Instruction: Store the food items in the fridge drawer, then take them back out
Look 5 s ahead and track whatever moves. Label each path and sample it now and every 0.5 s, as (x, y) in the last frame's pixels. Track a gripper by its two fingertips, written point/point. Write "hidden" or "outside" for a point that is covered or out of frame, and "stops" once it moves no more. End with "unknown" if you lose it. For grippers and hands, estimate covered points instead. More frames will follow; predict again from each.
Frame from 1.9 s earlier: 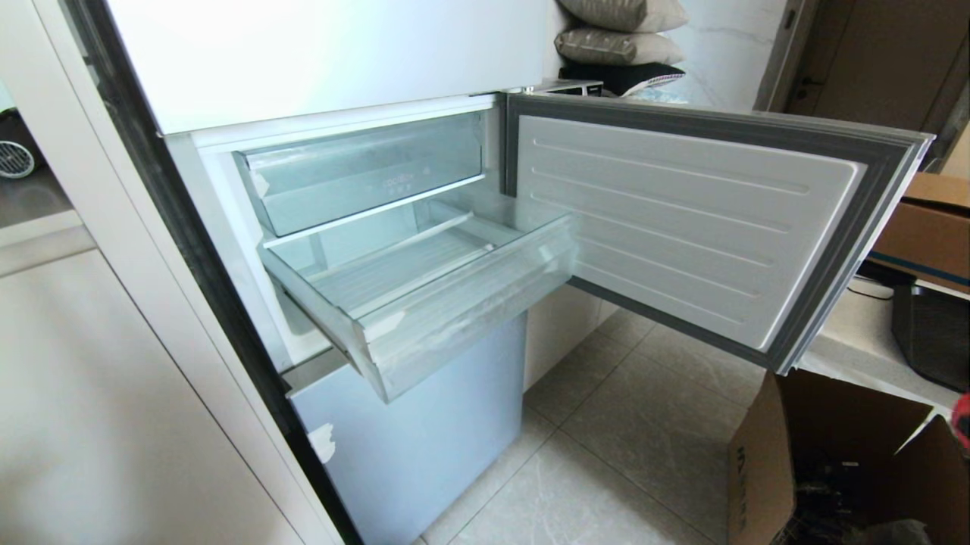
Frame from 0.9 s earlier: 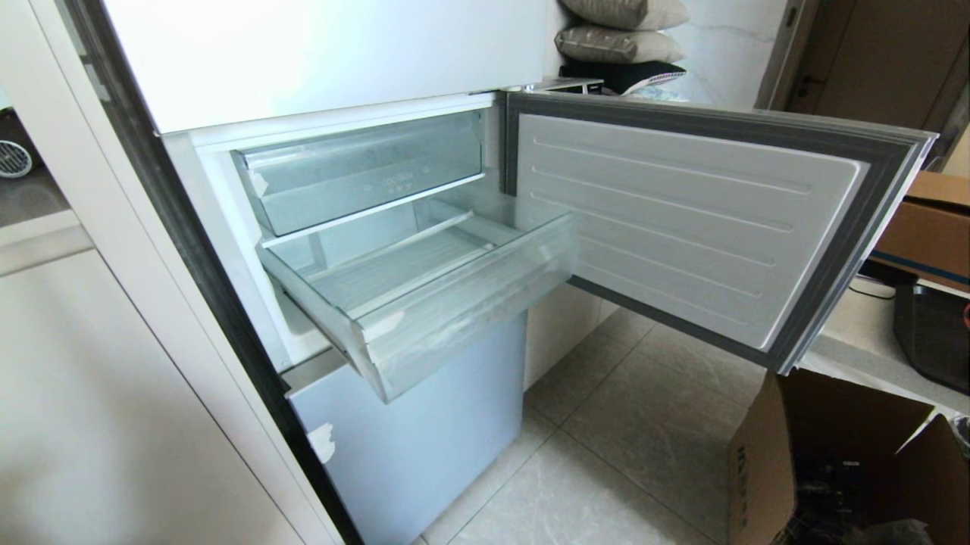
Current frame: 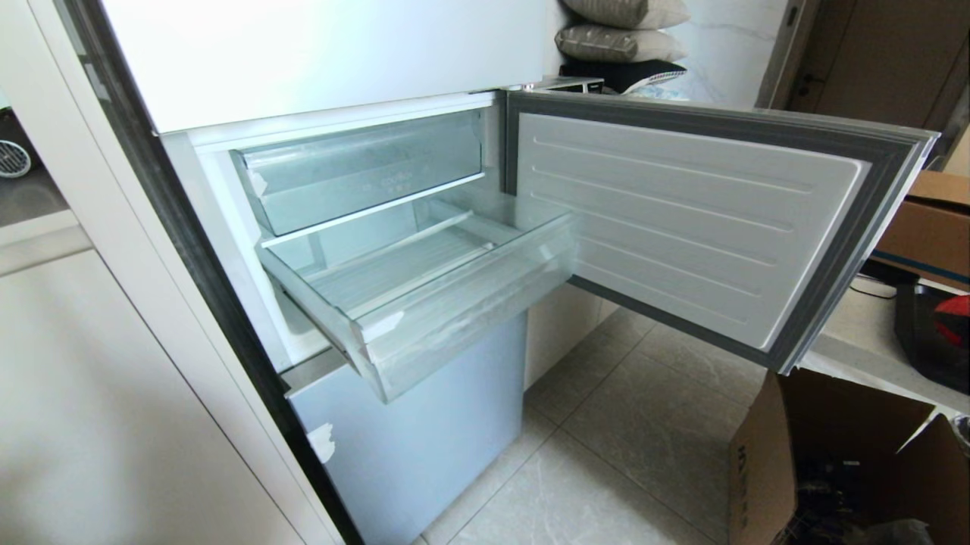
clear plastic fridge drawer: (421, 285) (421, 285) (421, 285) (421, 285) (421, 285) (421, 285) (420, 285) (463, 285) (597, 282) (752, 304) (773, 308)
silver fridge door: (708, 224) (708, 224) (708, 224) (708, 224) (708, 224) (708, 224) (707, 225) (743, 232) (853, 250) (919, 247) (930, 249)
robot's right gripper: (945, 314)/outside (944, 315)/outside outside outside (958, 443)/(961, 443) outside outside outside outside outside outside

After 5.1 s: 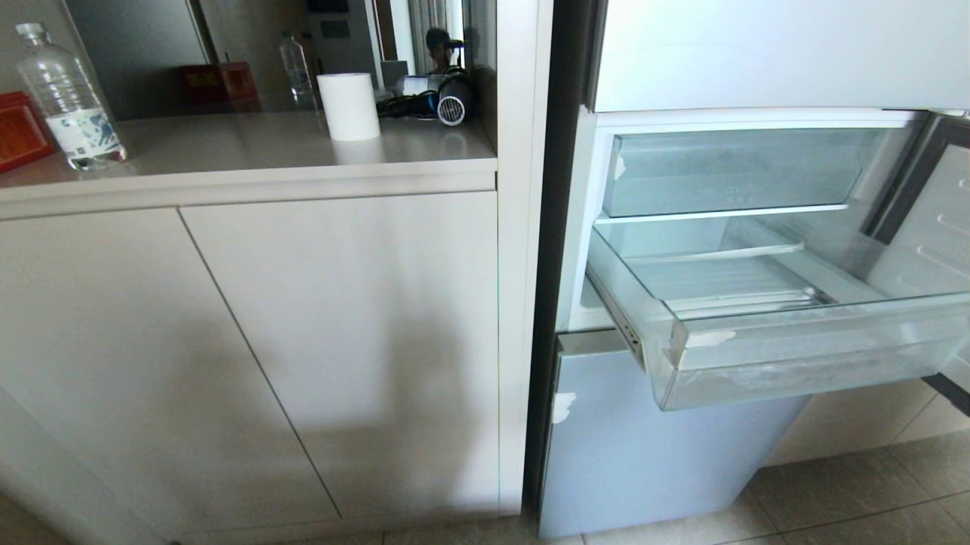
clear plastic fridge drawer: (774, 309) (774, 309) (761, 304) (740, 286) (718, 261) (712, 254) (712, 254) (712, 254) (712, 254) (680, 251) (557, 242)
silver fridge door: (931, 250) (931, 250) (929, 250) (926, 250) (924, 250) (923, 250) (923, 250) (923, 250) (923, 250) (906, 250) (843, 248)
robot's right gripper: outside (891, 431)/(893, 431) (771, 379)/(773, 379) (714, 342)/(715, 342) (661, 283)/(662, 283) (660, 287)/(661, 287) (714, 275)/(716, 276) outside outside stops

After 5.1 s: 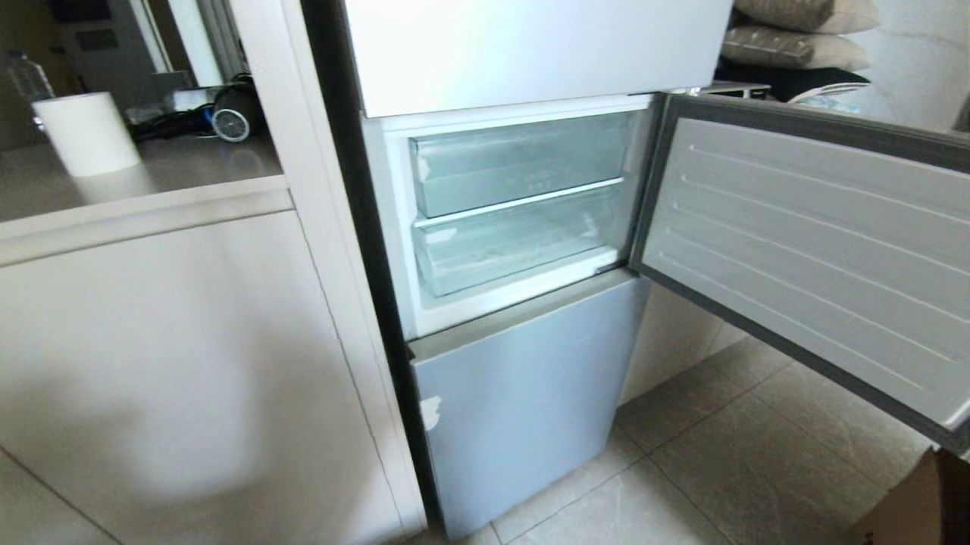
clear plastic fridge drawer: (518, 239) (486, 240) (454, 242) (441, 242) stops
silver fridge door: (823, 247) (800, 242) (778, 238) (768, 236) stops

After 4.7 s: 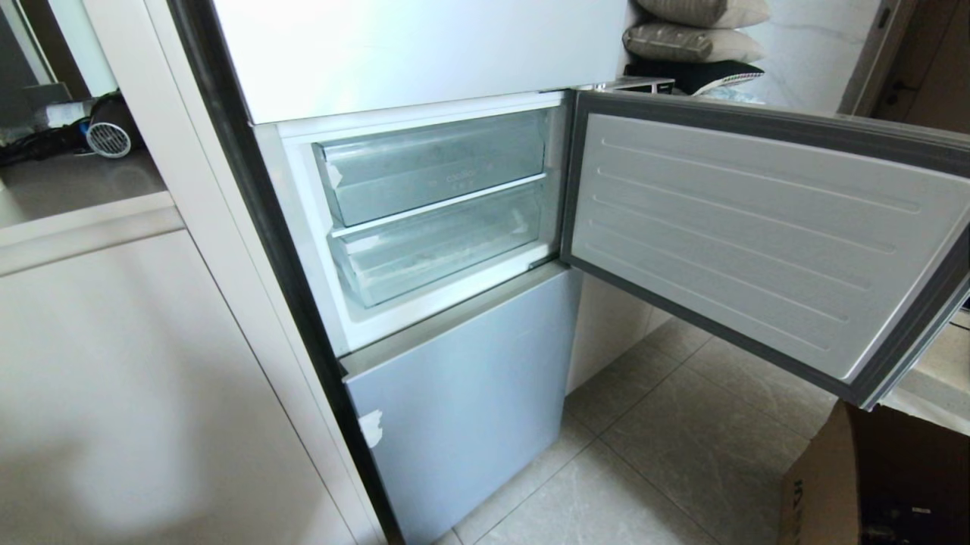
silver fridge door: (768, 236) (770, 243) (756, 256) (741, 270) (679, 279) (527, 271) (452, 247) (448, 239) (444, 230) (441, 223) (441, 223)
robot's right gripper: outside outside (959, 264)/(960, 265) (850, 272)/(851, 272) (700, 257)/(701, 257) (568, 232)/(569, 232) (489, 218)/(490, 218) (471, 247)/(472, 247) (509, 239)/(510, 238) (880, 205)/(882, 205) outside

